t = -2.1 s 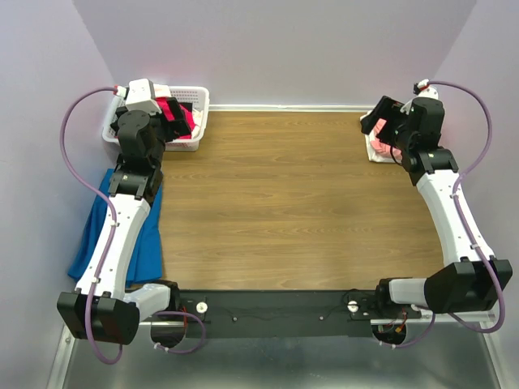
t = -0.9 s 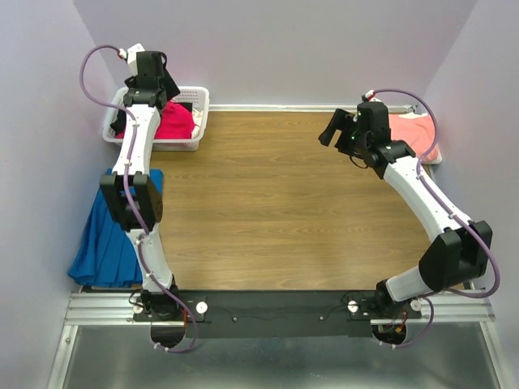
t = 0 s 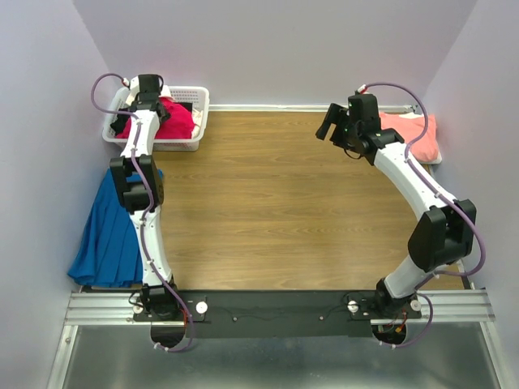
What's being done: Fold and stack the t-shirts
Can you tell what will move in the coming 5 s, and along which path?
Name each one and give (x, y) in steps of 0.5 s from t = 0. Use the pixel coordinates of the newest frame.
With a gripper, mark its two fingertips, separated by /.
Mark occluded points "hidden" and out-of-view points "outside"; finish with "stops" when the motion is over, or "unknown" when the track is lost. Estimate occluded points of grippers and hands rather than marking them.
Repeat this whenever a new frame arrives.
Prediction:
red t-shirt: (161, 122) (161, 122) (192, 118) (233, 112) (251, 138) (251, 164) (251, 189) (251, 198) (254, 189) (264, 166) (274, 144)
robot's left gripper: (153, 123)/(159, 120) (156, 118)/(156, 118) (175, 72)/(175, 72) (224, 62)/(224, 62) (234, 57)/(234, 57) (260, 116)/(260, 116) (249, 109)/(249, 109) (241, 116)/(241, 116) (229, 123)/(229, 123) (213, 113)/(213, 113) (196, 81)/(196, 81)
robot's right gripper: (318, 134)/(340, 142) (319, 136)/(342, 144) (329, 132)/(353, 141) (344, 122)/(369, 133) (346, 126)/(370, 137) (334, 168)/(356, 176) (296, 216)/(310, 214) (275, 242)/(289, 237) (279, 235)/(279, 235) (321, 190)/(321, 190) (378, 138)/(378, 138)

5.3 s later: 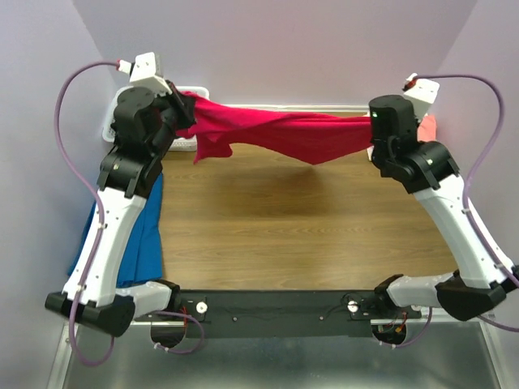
red t-shirt: (280, 132) (283, 177) (291, 198) (301, 188) (306, 182) (306, 182) (306, 182) (304, 180) (296, 168) (276, 173) (272, 166)
robot's left gripper: (192, 97)/(192, 97) (194, 130)/(194, 130) (238, 162)/(238, 162) (240, 135)/(249, 135) (220, 156)/(238, 156) (223, 187)/(237, 186) (224, 193)/(233, 192) (223, 193)/(223, 193) (198, 141)/(198, 141) (200, 180)/(200, 180) (191, 151)/(191, 151)
robot's right gripper: (392, 128)/(392, 128) (406, 132)/(406, 132) (374, 165)/(374, 165) (383, 151)/(383, 151) (387, 150)/(387, 150) (386, 149)/(386, 149) (386, 149)/(386, 149) (386, 149)/(386, 149) (391, 139)/(391, 139) (392, 144)/(392, 144) (395, 138)/(395, 138)

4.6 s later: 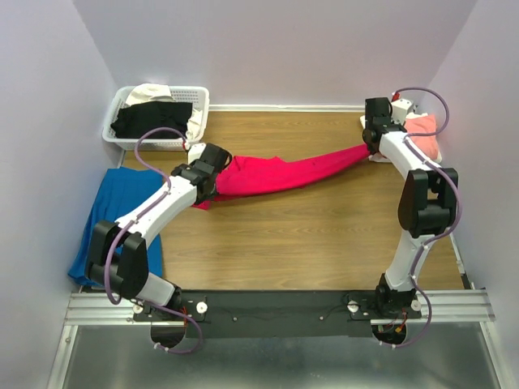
red t-shirt: (272, 174) (272, 164) (272, 155) (286, 177) (288, 199) stops
robot's left gripper: (201, 195)/(201, 195) (186, 139)/(186, 139) (145, 129)/(145, 129) (184, 125)/(184, 125) (210, 157)/(210, 157) (213, 157)/(213, 157) (218, 156)/(218, 156) (219, 160)/(219, 160) (217, 162)/(217, 162) (211, 165)/(211, 165) (207, 163)/(207, 163)
robot's right gripper: (392, 144)/(392, 144) (400, 132)/(400, 132) (445, 104)/(445, 104) (415, 113)/(415, 113) (369, 151)/(374, 153) (363, 153)/(379, 160) (333, 214)/(343, 217) (323, 233)/(335, 238) (324, 232)/(337, 236) (323, 227)/(326, 228) (325, 230)/(332, 233)

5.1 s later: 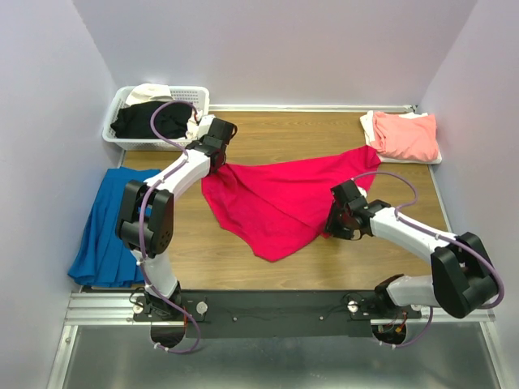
red t-shirt: (287, 199) (285, 199) (284, 199) (281, 202) (282, 204) (296, 208) (303, 209) stops
robot's left gripper: (206, 163)/(206, 163) (206, 163)/(206, 163) (202, 162)/(202, 162) (201, 161)/(201, 161) (223, 154)/(223, 154) (238, 185)/(238, 185) (229, 170)/(249, 174) (238, 181)/(252, 183) (240, 185)/(248, 186) (241, 186)/(248, 187) (244, 180)/(245, 180)
robot's right gripper: (324, 231)/(334, 234) (321, 230)/(330, 234) (321, 230)/(321, 230) (337, 214)/(337, 214) (375, 181)/(375, 181) (400, 188)/(400, 188) (417, 196)/(417, 196) (417, 200)/(417, 200) stops

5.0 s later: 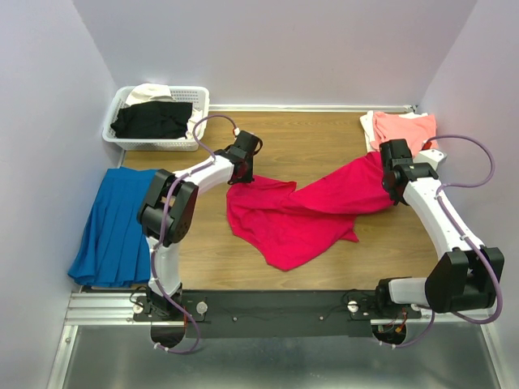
red t-shirt: (305, 211) (302, 196) (299, 182) (297, 157) (306, 124) (254, 127) (265, 149) (282, 90) (280, 100) (280, 167) (280, 181)
robot's left gripper: (244, 180)/(246, 180) (245, 180)/(245, 180) (242, 154)/(242, 154) (198, 66)/(198, 66) (139, 32)/(139, 32) (87, 7)/(87, 7) outside outside (166, 72)/(166, 72) (183, 201)/(183, 201) (181, 198)/(181, 198)
robot's right gripper: (414, 200)/(414, 200) (414, 200)/(414, 200) (415, 185)/(415, 185) (426, 140)/(426, 140) (434, 110)/(434, 110) (439, 108)/(439, 108) (401, 111)/(401, 111) (416, 72)/(416, 72) (399, 157)/(399, 157) (374, 213)/(374, 213) (372, 226)/(372, 226)

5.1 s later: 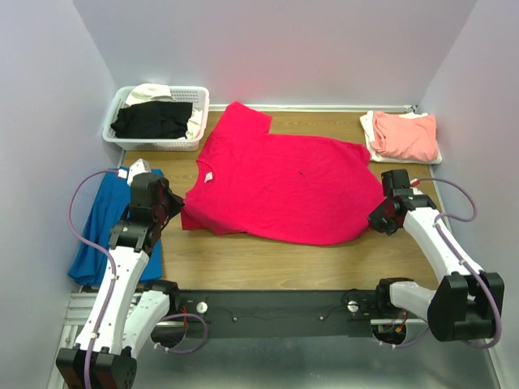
red t-shirt: (281, 182) (281, 179) (281, 179) (282, 182) (282, 182) (281, 179) (283, 178) (284, 176) (286, 175) stops
robot's left gripper: (181, 198)/(181, 198) (183, 184)/(183, 184) (186, 166)/(186, 166) (185, 165)/(185, 165) (183, 158)/(183, 158) (184, 148)/(184, 148) (208, 143)/(208, 143) (215, 144)/(215, 144) (217, 134)/(217, 134) (218, 124)/(218, 124) (215, 133)/(229, 130)
robot's right gripper: (373, 226)/(373, 226) (378, 227)/(378, 227) (371, 229)/(371, 229) (374, 243)/(374, 243) (376, 240)/(376, 240) (374, 241)/(374, 241) (369, 239)/(369, 239) (373, 229)/(373, 229) (377, 221)/(377, 221) (378, 213)/(378, 213) (378, 209)/(378, 209)

